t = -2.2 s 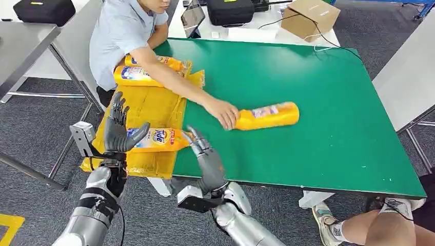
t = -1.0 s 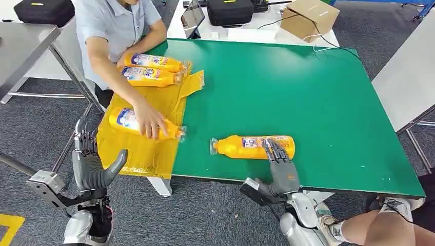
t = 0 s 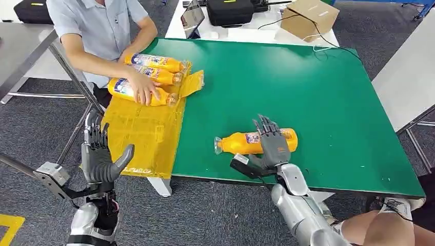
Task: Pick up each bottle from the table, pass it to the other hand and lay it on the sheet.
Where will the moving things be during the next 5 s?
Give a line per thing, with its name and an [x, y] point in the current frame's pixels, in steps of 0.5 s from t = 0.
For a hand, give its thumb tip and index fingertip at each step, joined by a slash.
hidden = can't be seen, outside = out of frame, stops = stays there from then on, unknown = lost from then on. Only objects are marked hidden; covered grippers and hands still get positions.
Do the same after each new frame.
orange detergent bottle: [258, 142] [257, 143] [256, 144] [256, 141] [256, 141] [249, 141] [234, 134] [218, 120] [188, 133] [181, 140] [171, 150]
left robot hand: [131, 145]/[107, 124] [133, 146]/[114, 125] [133, 148]/[114, 127] [128, 152]/[109, 131] [126, 151]/[106, 131] [126, 146]/[106, 129] [141, 148]/[116, 126] [176, 163]/[146, 125] [197, 175]/[169, 141] [194, 174]/[171, 140] [187, 173]/[173, 126]
right robot hand: [247, 156]/[254, 120] [244, 155]/[252, 120] [250, 155]/[258, 124] [253, 151]/[263, 123] [257, 150]/[264, 127] [256, 151]/[258, 131] [244, 147]/[244, 123] [223, 141]/[229, 107] [196, 153]/[197, 119] [187, 160]/[189, 126] [182, 169]/[175, 133]
human hand on the left: [161, 84]/[160, 99] [207, 119]/[204, 133] [215, 127]/[215, 137] [159, 88]/[158, 96] [99, 111]/[94, 119] [112, 107]/[109, 115] outside outside outside outside outside

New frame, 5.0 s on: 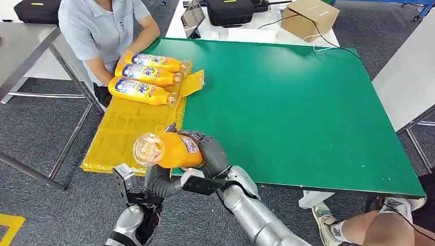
orange detergent bottle: [171, 150] [167, 151] [162, 152] [160, 146] [161, 133] [151, 121] [132, 120] [125, 128] [130, 137] [138, 140] [142, 141]
left robot hand: [187, 173]/[173, 126] [186, 170]/[171, 130] [184, 167]/[168, 133] [182, 159]/[161, 134] [178, 146]/[154, 128] [161, 136]/[141, 112] [141, 134]/[130, 108] [132, 141]/[130, 114] [135, 149]/[140, 123] [142, 151]/[146, 123] [150, 147]/[145, 117]
right robot hand: [182, 169]/[175, 133] [179, 170]/[170, 134] [175, 171]/[166, 135] [170, 174]/[169, 133] [165, 177]/[175, 131] [167, 173]/[168, 133] [171, 167]/[168, 131] [169, 167]/[162, 133] [167, 168]/[158, 133] [165, 170]/[155, 134] [164, 171]/[155, 135]

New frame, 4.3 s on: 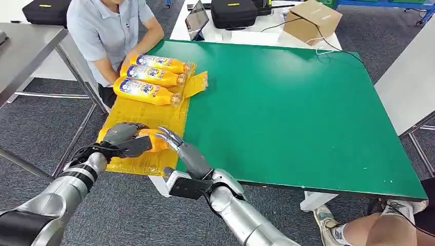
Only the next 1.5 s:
orange detergent bottle: [136, 140] [140, 140] [144, 141] [148, 141]
left robot hand: [139, 152]/[146, 126] [147, 149]/[145, 119] [155, 145]/[145, 113] [162, 141]/[144, 107]

